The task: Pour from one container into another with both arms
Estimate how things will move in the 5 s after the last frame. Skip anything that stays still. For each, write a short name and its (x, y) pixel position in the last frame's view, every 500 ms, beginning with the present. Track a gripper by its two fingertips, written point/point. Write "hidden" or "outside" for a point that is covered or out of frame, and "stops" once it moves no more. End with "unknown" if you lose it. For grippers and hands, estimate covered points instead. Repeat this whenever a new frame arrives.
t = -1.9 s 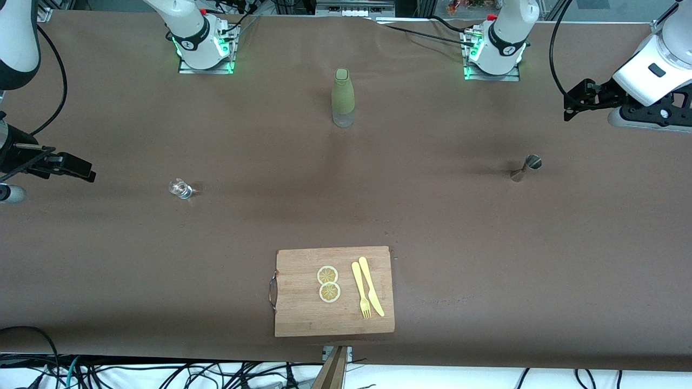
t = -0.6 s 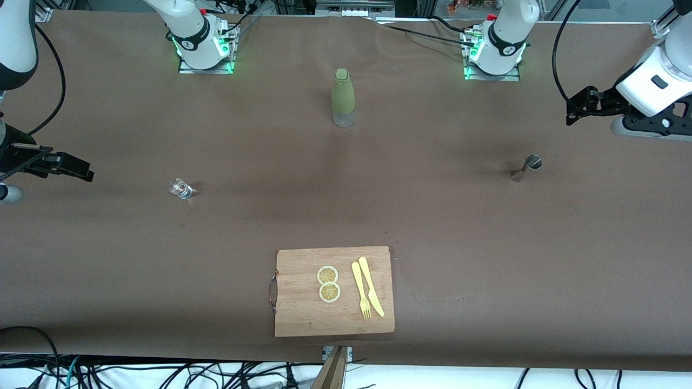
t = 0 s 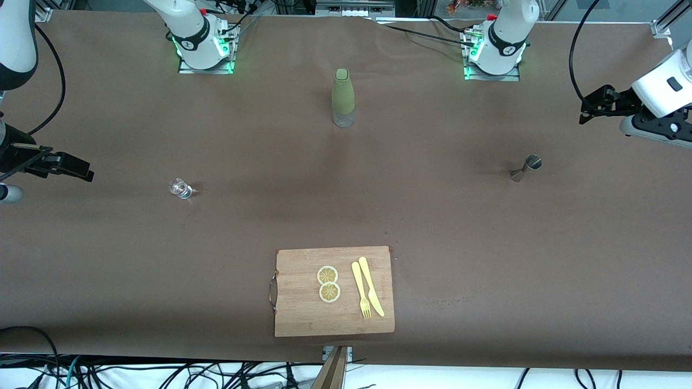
robot's left gripper: (582, 120)/(625, 131) (608, 114)/(642, 138) (621, 113)/(649, 143) (622, 111)/(644, 144) (623, 112)/(639, 147) (617, 115)/(628, 150) (613, 118)/(622, 153) (608, 124)/(614, 157) (607, 123)/(613, 156) (606, 123)/(612, 157) (603, 124)/(607, 158)
robot's right gripper: (48, 174)/(89, 177) (48, 174)/(89, 177) (48, 173)/(89, 177) (48, 173)/(90, 176) (49, 177)/(91, 175) (60, 188)/(99, 172) (90, 203)/(115, 176) (102, 210)/(115, 179) (132, 211)/(133, 180) (151, 207)/(150, 178) (168, 204)/(165, 177)

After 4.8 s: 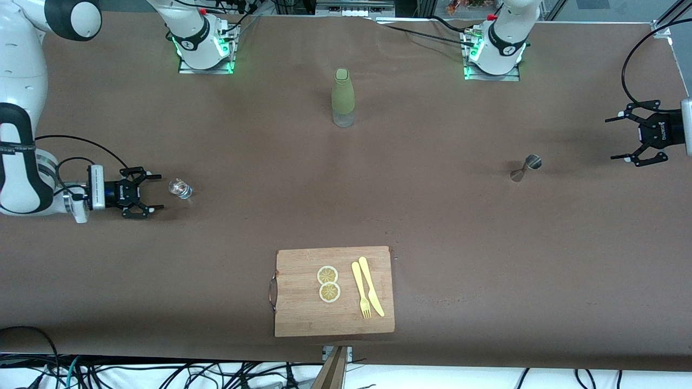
small clear glass: (182, 190) (182, 190) (182, 190) (182, 190) (182, 190) (182, 193) (191, 199) (207, 204) (225, 210) (236, 212) (247, 211)
robot's left gripper: (605, 123)/(611, 157) (595, 127)/(598, 159) (578, 134)/(578, 164) (563, 141)/(562, 170) (551, 151)/(553, 178) (535, 157)/(538, 184) (526, 158)/(527, 184) (518, 160)/(519, 185) (512, 165)/(513, 179) (506, 172)/(506, 175) (501, 174)/(501, 176)
robot's right gripper: (164, 205)/(161, 177) (177, 203)/(173, 177) (182, 202)/(177, 176) (185, 202)/(180, 177) (187, 198)/(183, 181) (186, 198)/(184, 184) (198, 203)/(195, 189) (212, 211)/(209, 196) (228, 217)/(227, 201) (252, 220)/(251, 203) (250, 220)/(249, 204)

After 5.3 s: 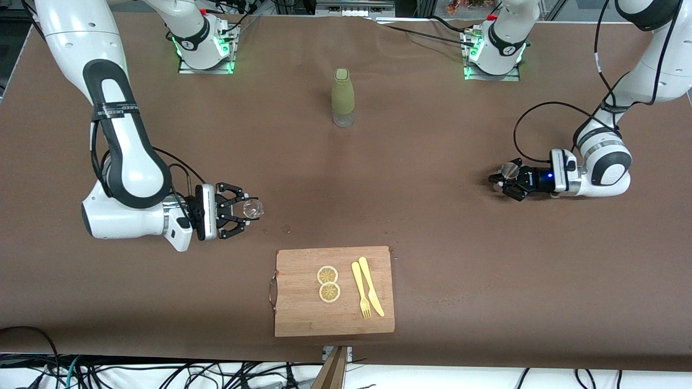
small clear glass: (253, 209) (261, 204) (261, 208) (278, 204) (297, 199) (314, 199) (324, 200) (333, 201) (341, 203) (339, 203) (334, 203)
metal jigger: (504, 177) (476, 189) (426, 194) (394, 194) (363, 193) (352, 199) (350, 203) (350, 206) stops
robot's left gripper: (489, 178)/(490, 180) (462, 193)/(462, 195) (412, 198)/(412, 201) (372, 191)/(372, 194) (350, 195)/(351, 197) (340, 200)/(340, 203) (337, 205)/(337, 208) (337, 211)/(337, 214) stops
robot's right gripper: (257, 217)/(256, 200) (263, 212)/(263, 195) (263, 217)/(264, 200) (282, 209)/(282, 192) (297, 208)/(299, 190) (312, 206)/(314, 189) (321, 206)/(323, 189) (328, 202)/(330, 185) (336, 200)/(338, 184) (332, 203)/(335, 187) (331, 204)/(333, 188)

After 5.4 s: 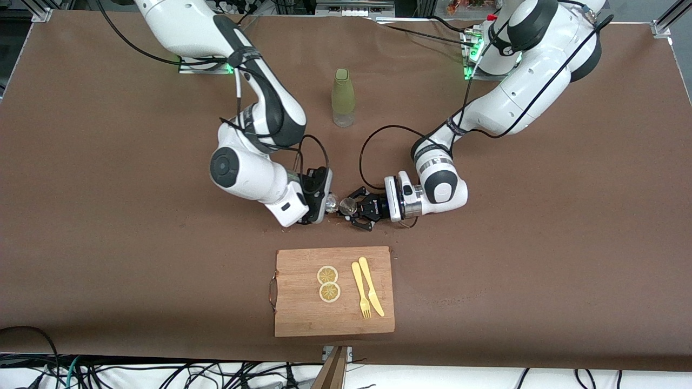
small clear glass: (330, 203) (293, 217) (252, 224) (194, 211) (168, 203) (159, 207) stops
metal jigger: (348, 210) (379, 220) (418, 225) (479, 210) (517, 199) (522, 191) stops
robot's left gripper: (336, 213)/(337, 216) (350, 226)/(350, 229) (406, 233)/(407, 236) (465, 213)/(465, 216) (504, 200)/(504, 203) (506, 192)/(506, 195) (504, 189)/(504, 191) (505, 189)/(505, 191) (506, 190)/(506, 192) (506, 188)/(507, 195) (508, 181)/(511, 201)
robot's right gripper: (325, 212)/(328, 195) (306, 227)/(311, 209) (253, 233)/(257, 216) (195, 220)/(197, 203) (170, 210)/(173, 195) (164, 212)/(168, 197) (158, 221)/(163, 206) (163, 221)/(168, 207) (155, 226)/(164, 199) (120, 218)/(129, 191) (84, 205)/(97, 176)

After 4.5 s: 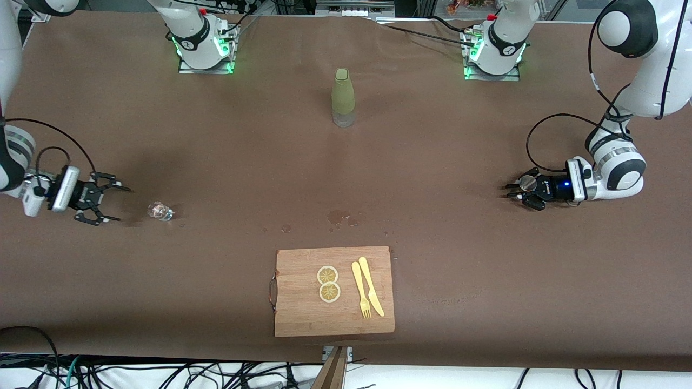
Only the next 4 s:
robot's left gripper: (506, 188)/(507, 195) (508, 181)/(511, 201) (513, 178)/(518, 205) (542, 171)/(546, 198) (585, 163)/(591, 194) (603, 152)/(612, 183) (599, 131)/(621, 158) (580, 96)/(618, 104) (582, 77)/(626, 79)
robot's right gripper: (120, 218)/(129, 191) (84, 205)/(97, 176) (85, 200)/(108, 176) (103, 200)/(137, 189) (102, 189)/(140, 189) (77, 157)/(120, 158) (46, 126)/(87, 131) (36, 124)/(79, 130) (41, 127)/(84, 133)

